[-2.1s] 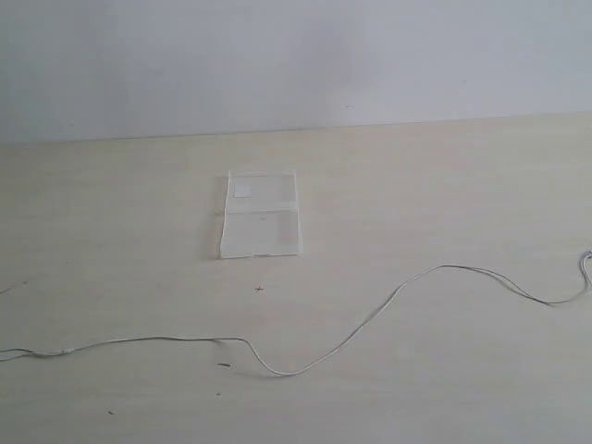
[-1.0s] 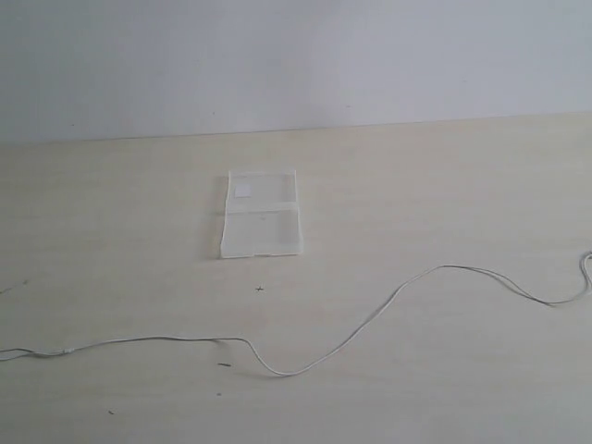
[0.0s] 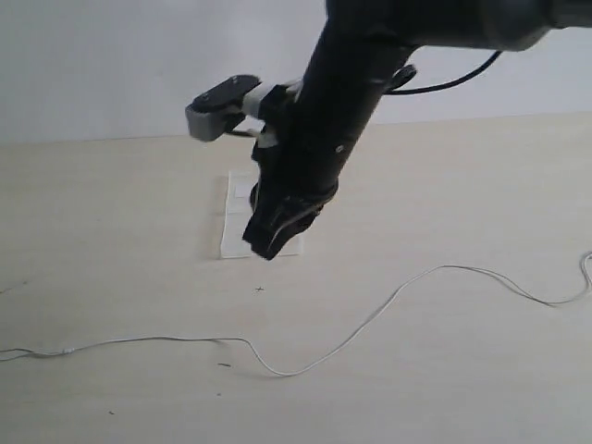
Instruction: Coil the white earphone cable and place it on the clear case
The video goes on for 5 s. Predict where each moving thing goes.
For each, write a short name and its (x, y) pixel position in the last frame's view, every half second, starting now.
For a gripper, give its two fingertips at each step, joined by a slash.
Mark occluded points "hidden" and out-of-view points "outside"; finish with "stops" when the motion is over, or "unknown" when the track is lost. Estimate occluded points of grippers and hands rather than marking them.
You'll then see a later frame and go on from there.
white earphone cable: (324, 352) (324, 352) (324, 352) (322, 346) (301, 313) (231, 250) (202, 200) (248, 193) (288, 203) (287, 183) (286, 171)
robot's right gripper: (256, 255)/(265, 242) (233, 349)/(250, 318) (233, 363)/(252, 332) (243, 366)/(252, 351) (232, 282)/(233, 281) (196, 21)/(197, 21) outside outside stops

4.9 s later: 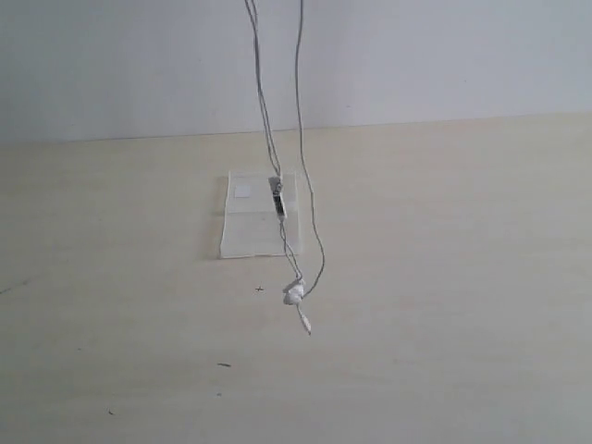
white earphone cable: (286, 166) (286, 190) (232, 157) (271, 166) (267, 165) (263, 163) (258, 176) (232, 174) (269, 164) (244, 169) (262, 161)
robot's left gripper: outside outside (70, 226)/(71, 228) (157, 175)/(183, 196) (220, 186)/(251, 234) (219, 134)/(254, 176) (259, 100)/(295, 134) (279, 102)/(318, 135) (276, 76)/(317, 104) (291, 71)/(314, 90) (293, 75)/(314, 92)

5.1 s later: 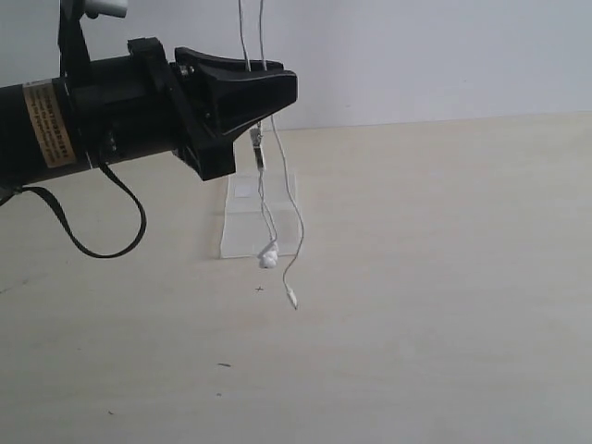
white earphone cable: (268, 159) (262, 155) (259, 152) (236, 144) (216, 147) (236, 103) (247, 103) (204, 130) (161, 123) (157, 111) (166, 105)
robot's left gripper: (295, 75)/(308, 84) (294, 67)/(295, 68) (286, 53)/(288, 54) (261, 12)/(262, 13) outside outside outside outside outside outside outside
robot's right gripper: outside outside outside outside outside outside (464, 175)/(465, 175) (339, 211)/(396, 190) (294, 172)/(366, 156) (192, 184)/(266, 149) (146, 159)/(249, 130)

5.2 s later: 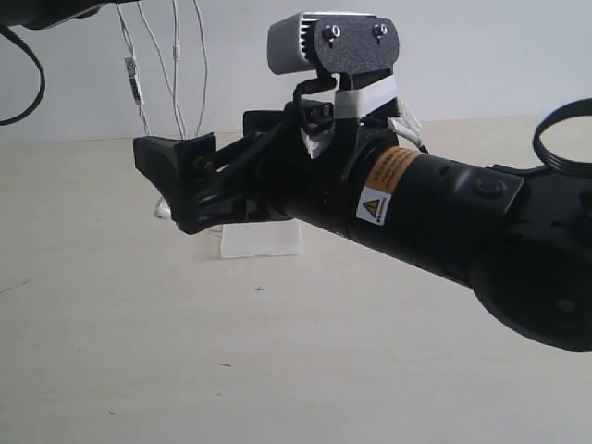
white earphone cable: (169, 102) (182, 104) (207, 121) (214, 125) (208, 122) (187, 111) (210, 111) (233, 111) (257, 108) (274, 114) (286, 119)
robot's right gripper: (137, 153)/(240, 126) (128, 141)/(232, 119) (127, 123)/(232, 106) (127, 123)/(232, 106) (127, 123)/(232, 106) (127, 123)/(232, 105) (156, 114)/(223, 108) (193, 111)/(195, 111) (237, 91)/(239, 91) (250, 50)/(252, 50) (262, 22)/(264, 22)

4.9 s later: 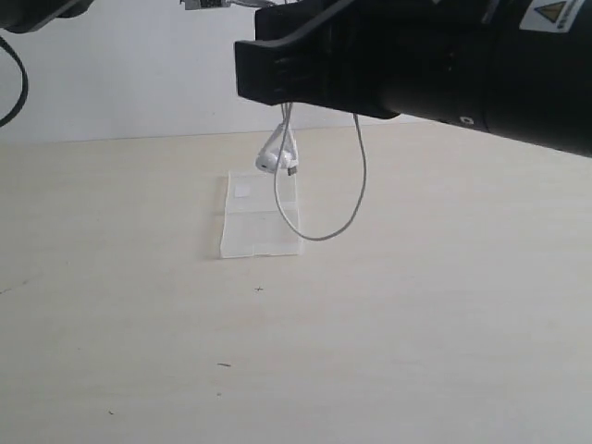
white earphone cable: (287, 120) (282, 116) (268, 83) (257, 111) (260, 109) (264, 108) (264, 116) (252, 162) (253, 185) (257, 195) (260, 208)
robot's left gripper: outside outside (232, 67)/(234, 67) (225, 83)/(254, 84) (193, 89)/(242, 90) (140, 109)/(173, 110) (90, 171)/(90, 171) (75, 290)/(76, 290) (85, 323)/(86, 323) (91, 349)/(91, 349) (92, 349)/(92, 349)
robot's right gripper: (261, 26)/(263, 26) (265, 4)/(267, 4) outside (236, 82)/(238, 81) (282, 63)/(284, 62) (276, 21)/(278, 20) (248, 65)/(250, 64) (246, 116)/(247, 116) (248, 142)/(250, 142) (254, 161)/(255, 161) (259, 178)/(260, 178)

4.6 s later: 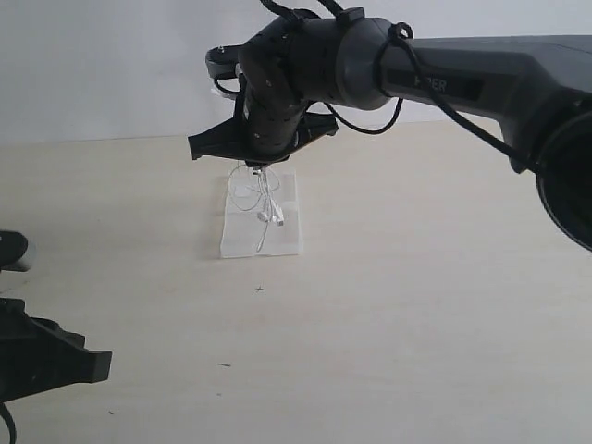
white earphone cable: (261, 198) (260, 210) (258, 202) (255, 181) (258, 192) (262, 206) (263, 214) (262, 202) (268, 188) (266, 202) (268, 212)
robot's right gripper: (256, 163)/(257, 163) (256, 179)/(257, 179) (254, 187)/(255, 187) (266, 167)/(267, 167) (252, 164)/(253, 164) (261, 181)/(262, 181) (255, 205)/(256, 205) (247, 164)/(248, 163) (260, 153)/(261, 153) (271, 166)/(272, 166) (269, 198)/(270, 197)

